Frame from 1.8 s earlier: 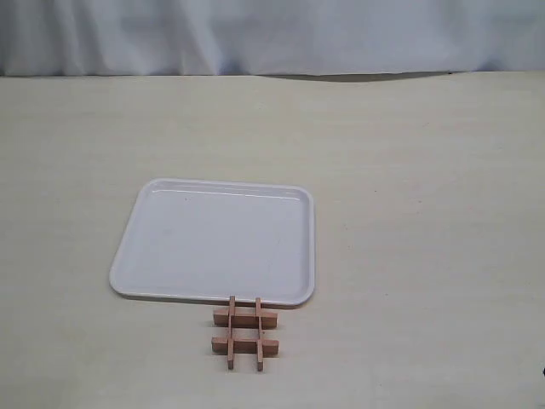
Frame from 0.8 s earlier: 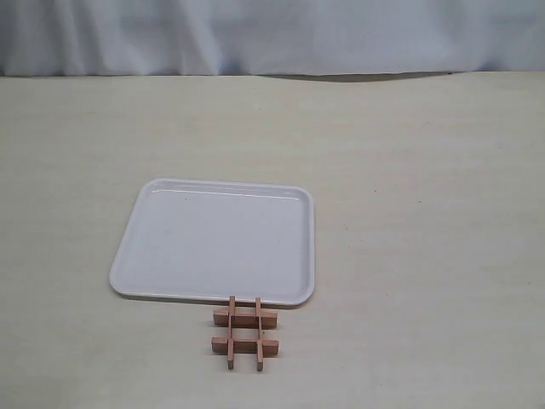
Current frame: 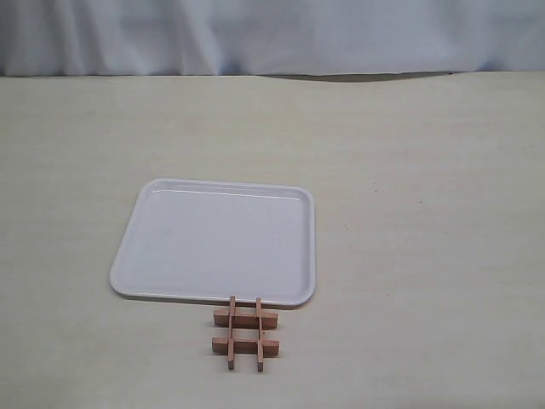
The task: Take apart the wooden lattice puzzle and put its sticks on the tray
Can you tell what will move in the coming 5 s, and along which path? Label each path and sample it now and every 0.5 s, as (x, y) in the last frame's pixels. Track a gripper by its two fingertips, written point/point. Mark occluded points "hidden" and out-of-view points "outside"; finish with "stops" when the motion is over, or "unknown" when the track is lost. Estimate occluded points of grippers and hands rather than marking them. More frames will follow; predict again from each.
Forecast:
notched wooden stick: (260, 334) (260, 334) (260, 334) (260, 334) hidden (248, 327) (247, 327) (251, 321) (241, 288) (220, 240) (268, 234)
notched wooden stick: (232, 332) (232, 332) (232, 332) (232, 332) (232, 332) (226, 342) (225, 346) (231, 340) (235, 338) stops
notched wooden stick: (245, 346) (245, 346) (245, 346) (245, 346) (245, 346) hidden hidden hidden hidden (255, 340) (255, 340)
notched wooden stick: (245, 320) (245, 320) (245, 320) (245, 320) (245, 320) (231, 327) (226, 330) (230, 325) (234, 321) stops
robot's right gripper: outside (489, 158)/(494, 157) (359, 274)/(362, 271) (278, 376)/(299, 354) (257, 401)/(288, 374) (248, 371)/(278, 347) (259, 352)/(278, 336) (259, 337)/(275, 321) (266, 327)/(270, 323) (235, 255)/(239, 251) (265, 230)/(281, 221)

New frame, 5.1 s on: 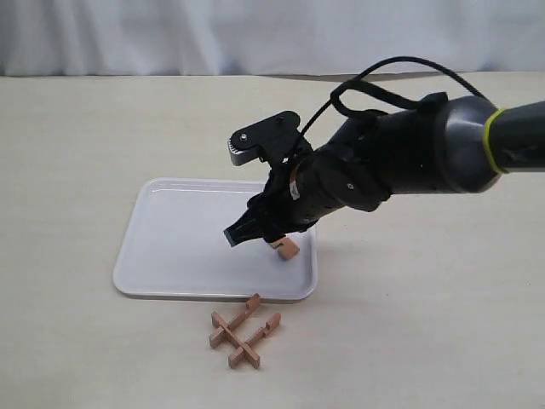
notched wooden stick: (235, 339) (235, 339) (235, 339) (235, 339) (228, 339) (221, 335) (212, 257) (227, 230) hidden hidden (232, 228)
notched wooden stick: (255, 340) (255, 340) hidden hidden hidden (242, 339) stops
notched wooden stick: (235, 321) (235, 321) (235, 321) (235, 321) (228, 323) (221, 323) stops
robot's right gripper: (254, 226)/(284, 210) (239, 278)/(276, 242) (253, 355)/(277, 322) (248, 394)/(280, 349) (250, 385)/(265, 365) (247, 371)/(251, 366) (231, 304)/(235, 299) (237, 251)/(250, 240) (241, 249)/(278, 206) (280, 344)/(278, 281) (272, 357)/(261, 302)

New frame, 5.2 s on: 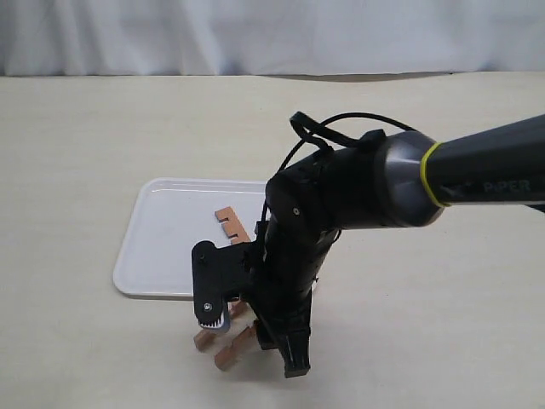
notched wooden stick: (241, 343) (238, 340) (233, 332) (224, 315) (190, 218) hidden (190, 235) stops
robot's right gripper: (268, 352)/(260, 307) (254, 336)/(252, 317) (256, 336)/(255, 326) (256, 330)/(255, 323) (204, 215)/(206, 210) (164, 258)/(176, 206) (227, 333)/(222, 287) (224, 328)/(220, 298) (216, 335)/(212, 306) (216, 326)/(215, 322) (189, 238)/(189, 233)

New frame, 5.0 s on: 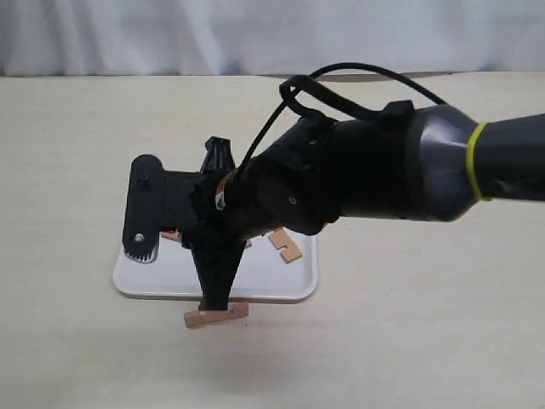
notched wooden stick: (216, 315) (216, 315) (216, 315) (216, 315) (204, 294) (192, 248) (208, 244) (210, 252) stops
robot's right gripper: (186, 242)/(186, 238) (217, 240)/(218, 235) (222, 325)/(223, 281) (222, 343)/(222, 305) (216, 323)/(216, 317) (194, 230)/(196, 225) (205, 268)/(221, 224) (236, 249)/(240, 242) (372, 216)/(375, 215) (527, 125)/(532, 125) outside

